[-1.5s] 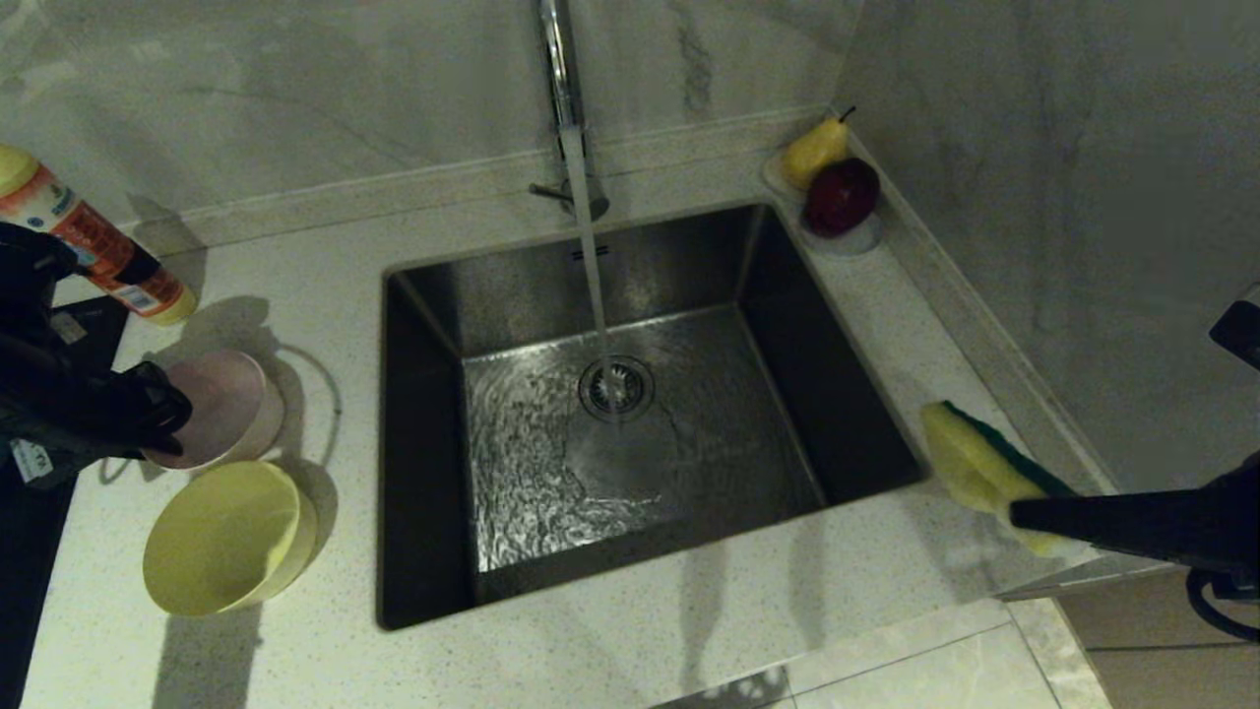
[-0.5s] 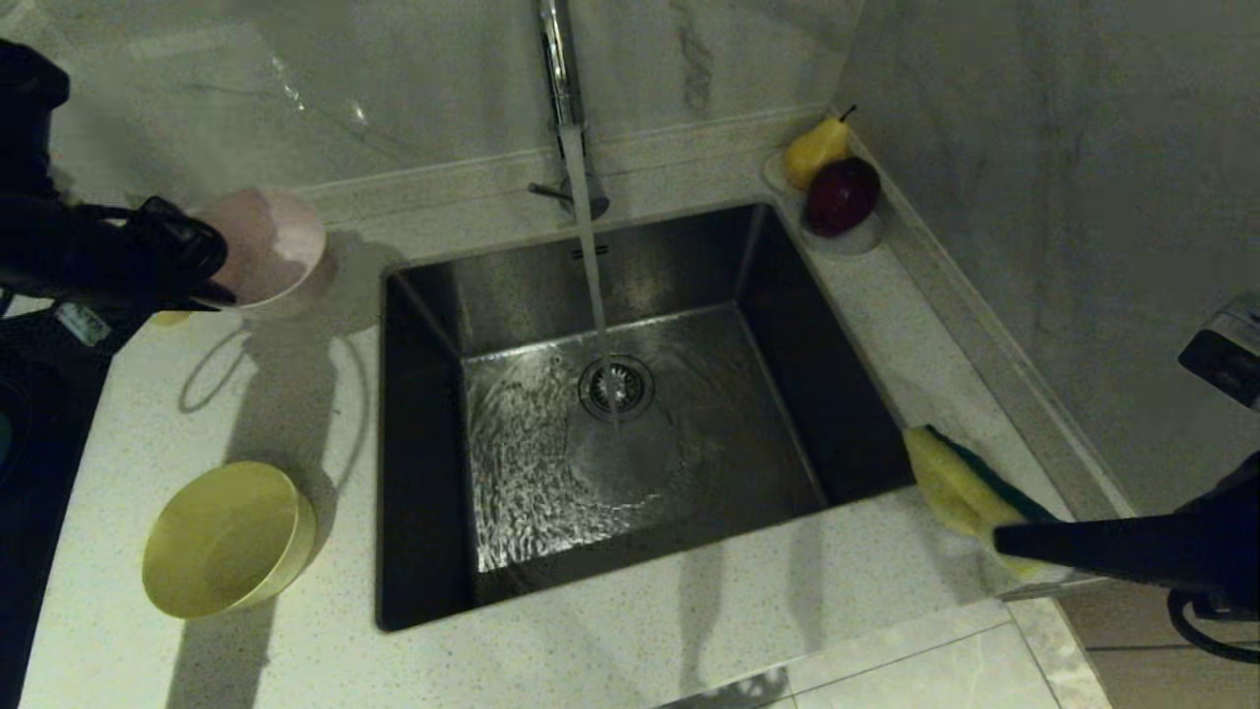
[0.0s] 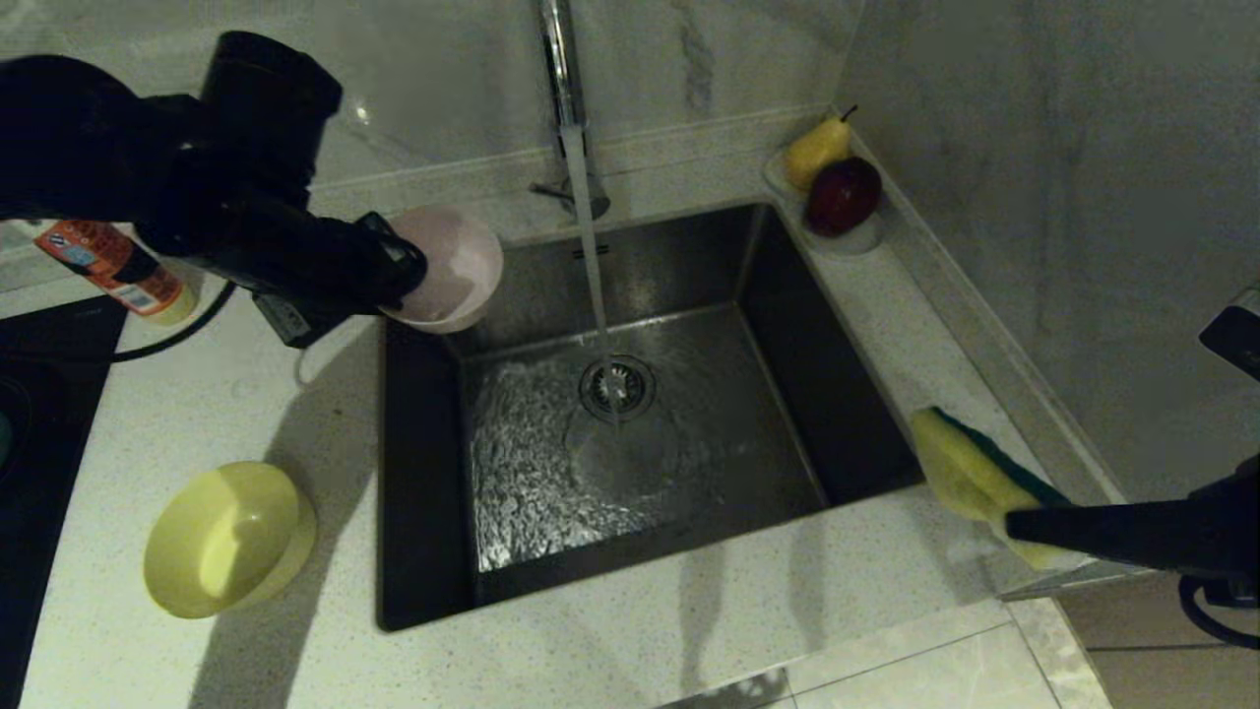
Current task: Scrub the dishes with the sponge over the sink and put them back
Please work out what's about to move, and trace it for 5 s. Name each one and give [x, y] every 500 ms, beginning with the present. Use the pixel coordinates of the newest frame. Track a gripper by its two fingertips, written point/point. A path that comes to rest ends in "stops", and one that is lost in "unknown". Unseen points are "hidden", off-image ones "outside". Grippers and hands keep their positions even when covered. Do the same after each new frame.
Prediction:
pink bowl: [437, 270] [492, 294] [548, 319] [574, 330] [490, 267] [432, 218] [411, 157] [398, 82] [387, 61] [427, 229] [465, 375]
yellow and green sponge: [994, 486] [998, 486] [1002, 486] [1005, 488] [1009, 499] [1018, 516] [1015, 516] [1005, 508] [1000, 506] [1028, 482] [971, 473]
robot's left gripper: [387, 308]/[389, 307] [506, 343]/[507, 343] [536, 364]/[537, 363] [532, 366]/[532, 365] [423, 297]/[424, 297] [364, 226]/[366, 225] [334, 134]/[336, 134] [300, 3]/[302, 3] [279, 2]/[281, 2] [382, 214]/[384, 214] [423, 422]/[425, 421]
robot's right gripper: [1010, 531]/[1010, 532] [1004, 537]/[1004, 537] [1018, 533]/[1017, 533] [1023, 531]/[1022, 531] [1023, 541]/[1022, 541] [1036, 564]/[1036, 564] [1036, 575]/[1036, 575] [1027, 551]/[1027, 552] [1013, 551]/[1013, 551] [1051, 560]/[1049, 560] [1049, 487]/[1046, 487]

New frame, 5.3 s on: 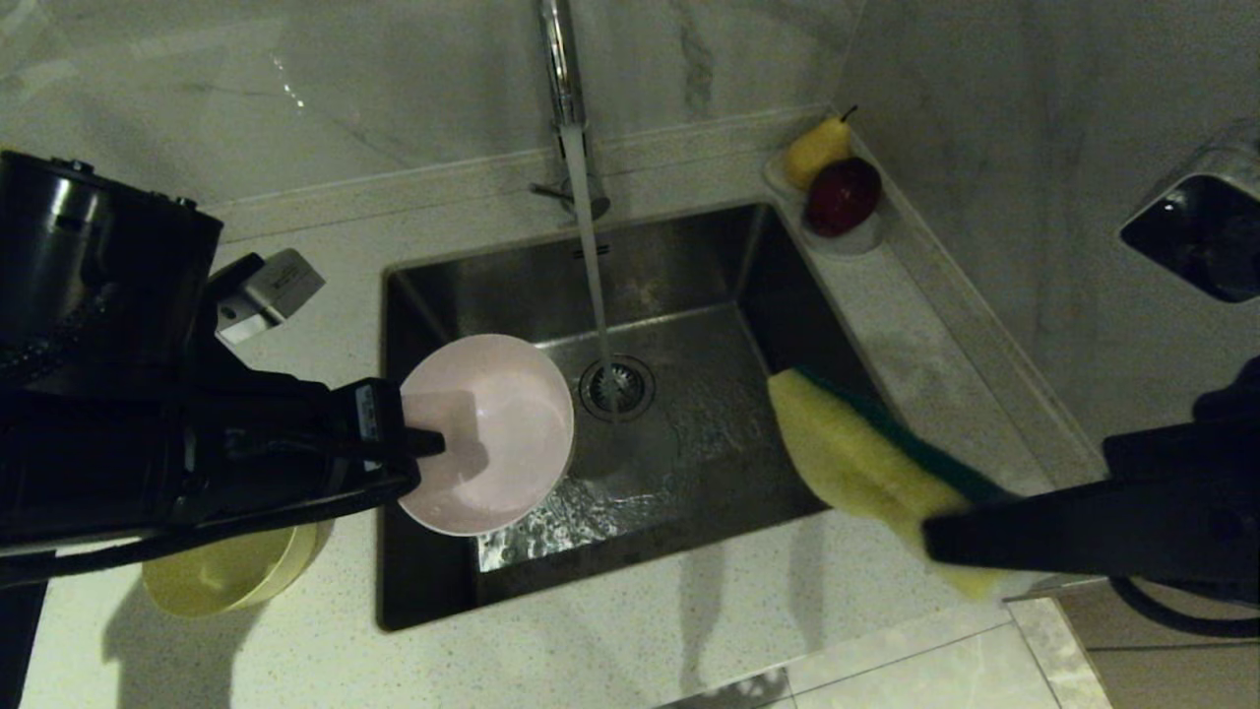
pink bowl: [480, 433] [504, 454] [523, 475] [516, 489] [509, 505] [505, 519] [503, 533] [500, 550] [503, 528] [505, 513] [509, 504]
yellow and green sponge: [898, 477] [717, 505] [559, 531] [546, 542] [528, 545] [506, 531] [507, 517] [528, 499] [557, 492] [526, 544] [503, 586]
robot's left gripper: [430, 447]/[432, 446] [443, 451]/[444, 450] [465, 471]/[467, 471] [458, 496]/[460, 496] [455, 493]/[457, 493] [452, 499]/[454, 499] [451, 515]/[452, 516] [445, 530]/[447, 530] [448, 504]/[449, 504] [448, 492]/[450, 492] [454, 487]/[456, 487]
robot's right gripper: [927, 551]/[925, 550] [662, 577]/[664, 576] [546, 606]/[549, 605] [527, 614]/[530, 613] [514, 599]/[517, 598] [489, 589]/[492, 588] [502, 512]/[504, 512] [523, 476]/[525, 476] [560, 526]/[562, 526] [518, 602]/[520, 601] [480, 656]/[483, 655]

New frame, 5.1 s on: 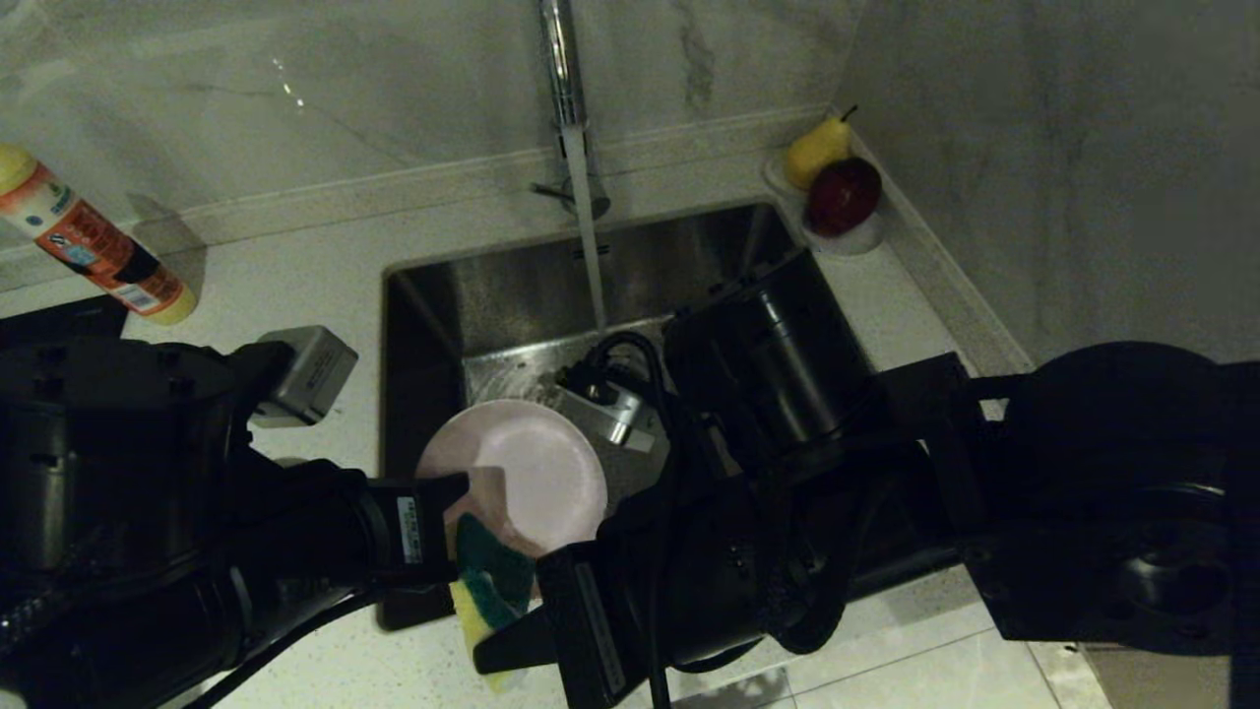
pink bowl: [510, 502] [502, 495] [494, 500] [496, 527] [496, 510] [486, 510] [478, 519] [474, 521] [512, 481] [570, 423] [581, 378]
yellow and green sponge: [498, 595] [526, 556] [557, 483] [545, 472] [509, 499] [495, 481] [509, 471] [550, 476] [693, 413] [879, 324] [919, 366]
robot's left gripper: [455, 482]/[457, 483] [447, 477]/[448, 477] [439, 485]/[441, 485] [441, 507]/[443, 507] [443, 489]/[444, 489] [432, 488]/[434, 488] [423, 502]/[425, 502] [417, 502]/[419, 502] [440, 481]/[442, 481] [517, 437]/[518, 436] [532, 406]/[533, 406]
robot's right gripper: [477, 671]/[480, 670] [520, 620]/[522, 619] [562, 506]/[564, 506] [535, 450]/[537, 450] [491, 533]/[494, 533] [483, 516]/[486, 516] [486, 466]/[489, 466] [532, 508]/[534, 508] [635, 449]/[638, 449] [893, 360]/[893, 361] [936, 402]/[935, 403]

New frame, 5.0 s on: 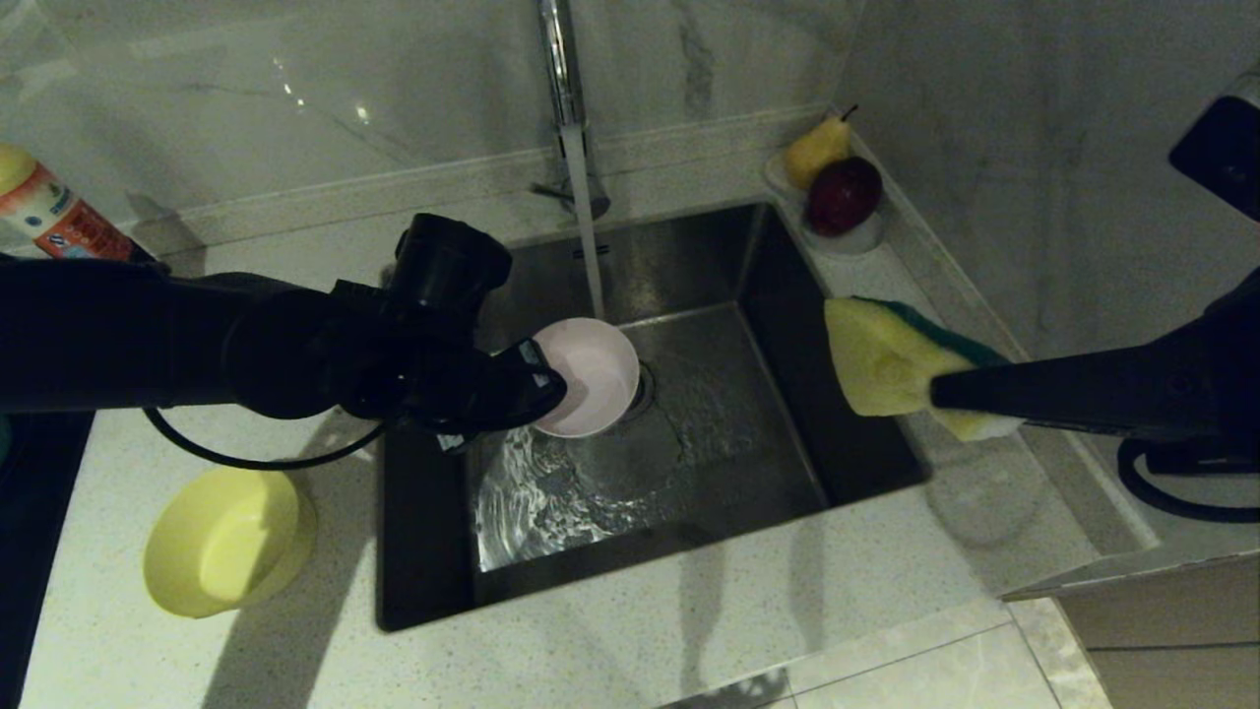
pink bowl: [581, 378] [587, 357] [591, 362] [544, 344] [498, 325] [453, 248] [406, 136] [368, 62] [401, 119] [330, 184] [169, 222]
yellow and green sponge: [919, 366] [911, 377] [911, 390] [918, 399] [925, 408] [921, 434] [912, 442] [901, 444] [908, 452] [925, 468] [944, 486]
robot's left gripper: [532, 406]/[533, 406] [544, 386]/[545, 385] [546, 392]/[547, 391] [524, 395]/[525, 394] [438, 341]/[439, 341] [396, 260]/[398, 260] [323, 113]/[325, 113] [280, 23]/[282, 23] [325, 86]/[327, 86] [334, 151]/[336, 150] [76, 252]/[78, 251]
robot's right gripper: [936, 402]/[935, 403] [926, 415]/[926, 416] [927, 426]/[927, 427] [939, 420]/[939, 420] [939, 449]/[938, 449] [937, 476]/[937, 476] [928, 485]/[928, 485] [911, 484]/[911, 484] [919, 483]/[919, 484] [949, 510]/[949, 511] [974, 540]/[974, 540]

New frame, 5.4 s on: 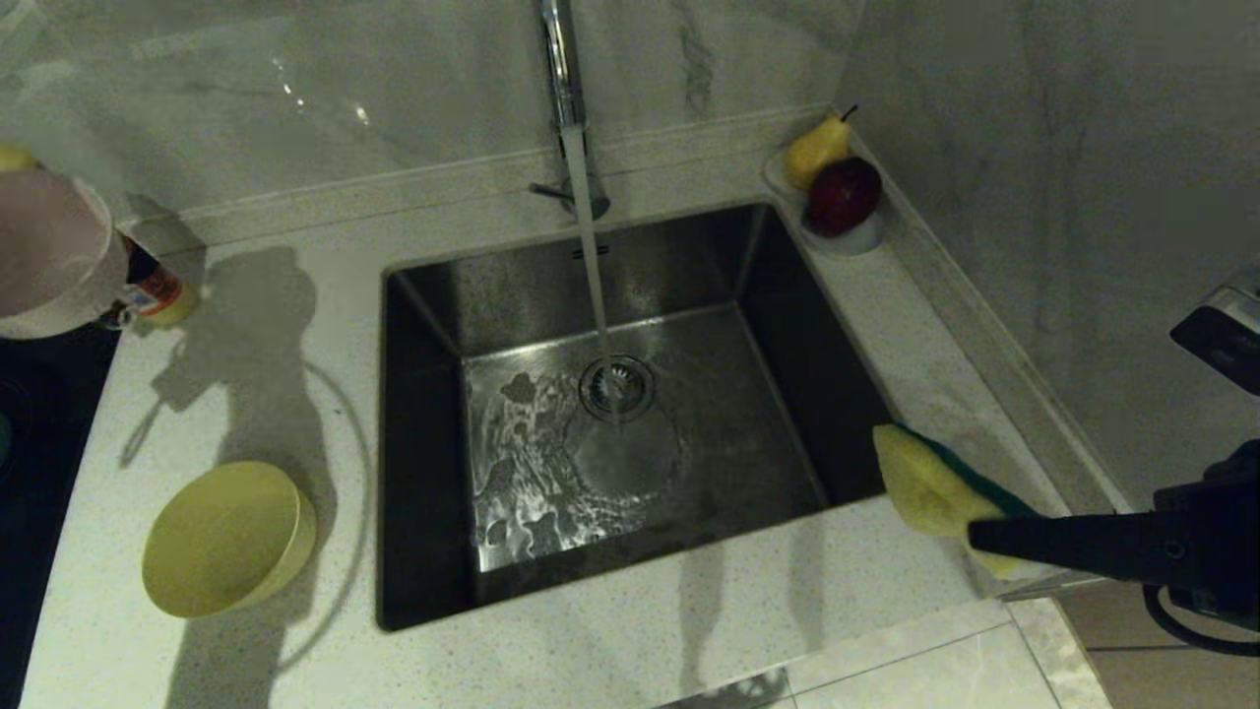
pink bowl: [39, 252] [47, 348] [71, 386] [91, 405] stops
yellow and green sponge: [959, 500] [958, 501] [950, 509] [949, 520] [952, 525] [956, 530] [954, 537] [956, 546] [952, 550] stops
robot's left gripper: outside outside [27, 447]/[28, 446] [55, 464]/[56, 463] [43, 471]/[75, 436] outside/[17, 326] outside outside outside/[64, 524] [25, 616]/[145, 578] [50, 648]/[181, 604]
robot's right gripper: [974, 542]/[973, 542] [971, 543]/[971, 543] [965, 549]/[965, 549] [962, 564]/[962, 564] [965, 568]/[965, 568] [973, 577]/[973, 576] [970, 582]/[970, 582] [970, 589]/[970, 589] [967, 595]/[967, 595] [957, 594]/[957, 594] [956, 594]/[956, 594]

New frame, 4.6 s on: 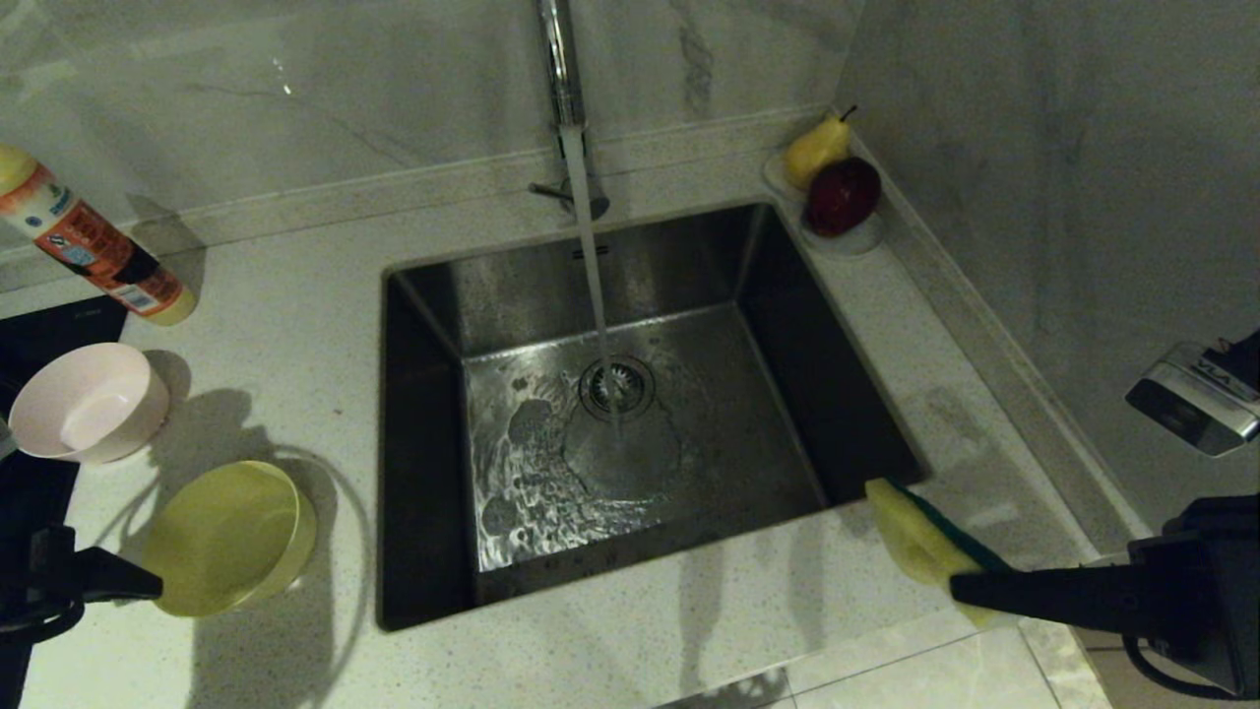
yellow bowl: [228, 540] [228, 540] [228, 540] [224, 546] [206, 569] [190, 597] [215, 501] [320, 412] [481, 379] [568, 381] [593, 366]
yellow and green sponge: [945, 553] [946, 553] [947, 553] [950, 551] [954, 549] [957, 551] [958, 556] [957, 567] [959, 575] [964, 576] [968, 581]
robot's left gripper: [30, 627]/[154, 587] [48, 642]/[182, 598] [55, 655]/[192, 599] [62, 662]/[200, 604] [100, 656]/[171, 625] [132, 640]/[133, 640] [125, 555]/[126, 554] [252, 450]/[253, 450] [449, 401]/[450, 401] [523, 416]/[524, 415] [542, 399]/[543, 398]
robot's right gripper: [956, 594]/[956, 594] [957, 594]/[957, 594] [959, 597]/[960, 597] [961, 596]/[961, 596] [968, 593]/[968, 593] [972, 597]/[972, 596] [976, 600]/[976, 600] [971, 610]/[972, 610] [971, 620]/[970, 619] [981, 629]/[981, 628] [984, 632]/[984, 631]

